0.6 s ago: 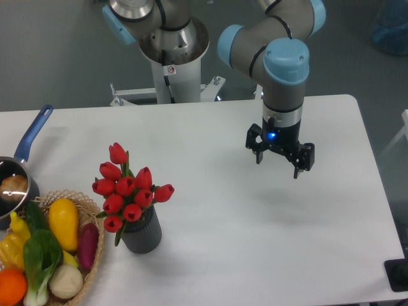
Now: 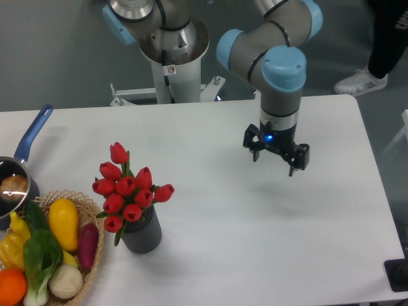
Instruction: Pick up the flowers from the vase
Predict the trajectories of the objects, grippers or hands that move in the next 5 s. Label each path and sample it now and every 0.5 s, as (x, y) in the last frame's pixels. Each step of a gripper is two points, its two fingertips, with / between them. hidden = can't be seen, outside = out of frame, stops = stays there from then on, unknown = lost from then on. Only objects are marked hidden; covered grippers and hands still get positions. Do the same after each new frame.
red tulip bouquet: (129, 194) (129, 194) (129, 194) (129, 195) (126, 195) (123, 196) (121, 197) (107, 194) (93, 183) (81, 138) (83, 119)
gripper: (293, 172)/(260, 159) (236, 182)/(208, 165) (193, 196)/(164, 174) (166, 200)/(139, 172) (153, 204)/(129, 173) (136, 194)/(136, 192) (138, 191)/(138, 191) (130, 180)/(130, 180) (116, 163)/(116, 163) (102, 141)/(102, 141) (95, 127)/(95, 127)

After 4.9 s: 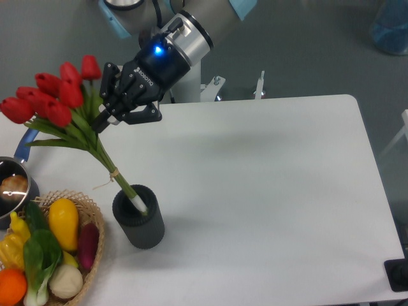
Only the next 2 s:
red tulip bouquet: (69, 116) (134, 129) (198, 143) (247, 158) (242, 178)
gripper: (95, 128)/(95, 128) (102, 107)/(102, 107) (199, 129)/(199, 129) (271, 128)/(271, 128) (289, 127)/(289, 127)

